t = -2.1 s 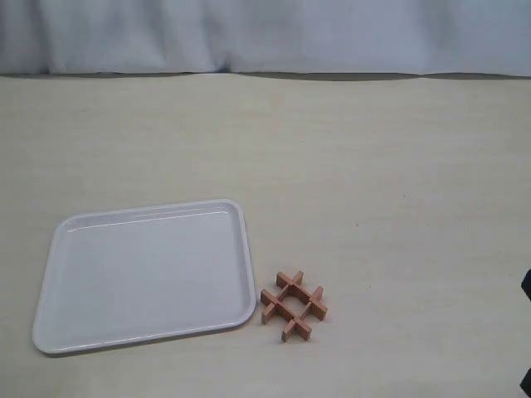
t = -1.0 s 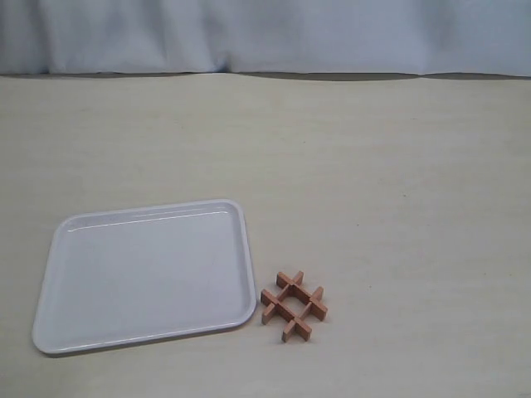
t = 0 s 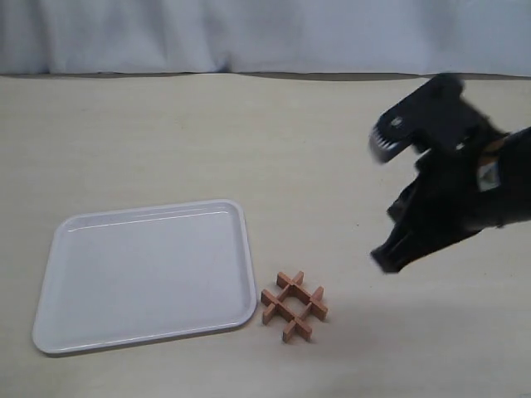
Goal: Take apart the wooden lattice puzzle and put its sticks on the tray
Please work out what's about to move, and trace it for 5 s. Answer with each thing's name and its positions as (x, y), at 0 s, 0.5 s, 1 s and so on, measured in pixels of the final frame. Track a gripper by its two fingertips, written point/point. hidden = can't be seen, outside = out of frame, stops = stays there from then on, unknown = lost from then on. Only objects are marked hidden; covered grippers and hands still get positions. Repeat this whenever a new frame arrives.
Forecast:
notched wooden stick: (302, 295) (302, 295) (302, 295) (302, 295) (302, 295) (304, 294) (314, 285) (284, 235) (207, 238) (177, 244) (178, 247)
robot's right gripper: (393, 218)/(396, 215) (359, 289)/(365, 280) (334, 320)/(352, 296) (320, 329)/(338, 307) (314, 328)/(331, 306) (315, 328)/(326, 313) (321, 314)/(324, 310) (301, 268)/(305, 264) (204, 257)/(209, 254) (151, 259)/(198, 233) (271, 268)/(308, 230)

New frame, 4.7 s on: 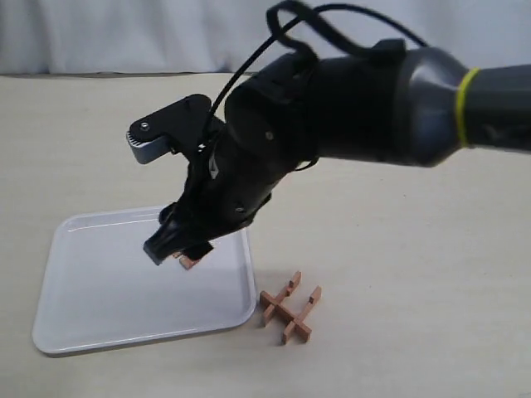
notched wooden stick: (285, 314) (285, 314) (285, 314) (285, 314) (285, 314) (285, 314) (293, 303) (240, 262) (192, 237) (155, 256) (126, 272)
notched wooden stick: (302, 314) (302, 314) (302, 314) (302, 314) hidden hidden (307, 304) (308, 301) stops
notched wooden stick: (282, 298) (282, 298) (282, 298) (282, 298) (282, 298) (282, 298) (290, 288) stops
robot's right gripper: (177, 249)/(222, 216) (328, 304)/(362, 266) (314, 339)/(345, 300) (304, 346)/(329, 319) (294, 346)/(318, 320) (299, 347)/(314, 331) (310, 331)/(313, 327) (298, 272)/(303, 269) (174, 273)/(179, 269) (108, 284)/(162, 252) (139, 277)/(196, 230)

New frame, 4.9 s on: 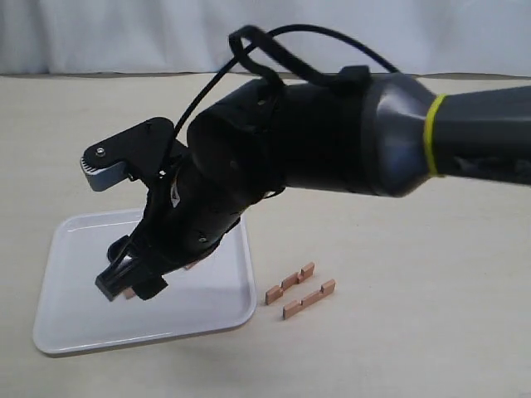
notched wooden stick: (309, 299) (309, 299) (309, 299) hidden hidden hidden hidden hidden (152, 284) (149, 301) (149, 301)
robot's right gripper: (131, 284)/(189, 240) (238, 252)/(298, 191) (313, 319)/(377, 264) (279, 312)/(345, 270) (287, 318)/(352, 277) (275, 315)/(340, 278) (281, 268)/(336, 243) (147, 261)/(208, 234) (118, 269)/(183, 240) (137, 256)/(217, 208) (281, 291)/(340, 223)

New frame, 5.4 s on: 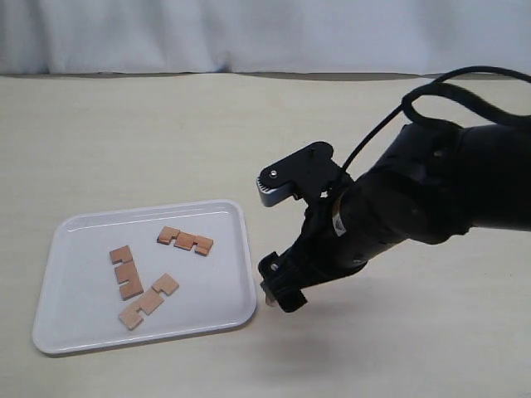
notched wooden stick: (290, 284) hidden hidden hidden hidden hidden hidden hidden hidden (206, 283) (206, 283)
robot's right gripper: (274, 290)/(340, 243) (263, 300)/(326, 255) (258, 293)/(319, 248) (261, 302)/(321, 256) (263, 309)/(322, 263) (259, 310)/(317, 263) (267, 299)/(311, 264) (166, 243)/(221, 207) (151, 263)/(215, 219) (232, 241)/(252, 226) (324, 257)/(327, 255)

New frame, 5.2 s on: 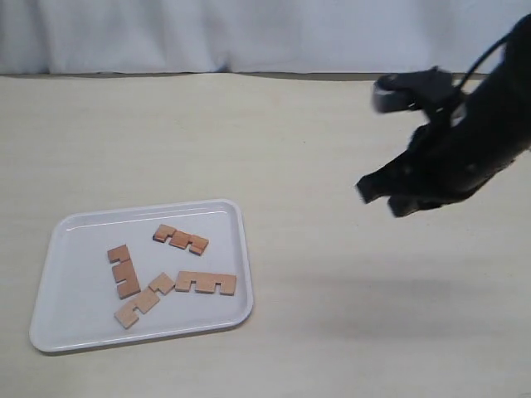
robot's right gripper: (396, 207)/(399, 206) outside outside outside outside outside outside outside stops

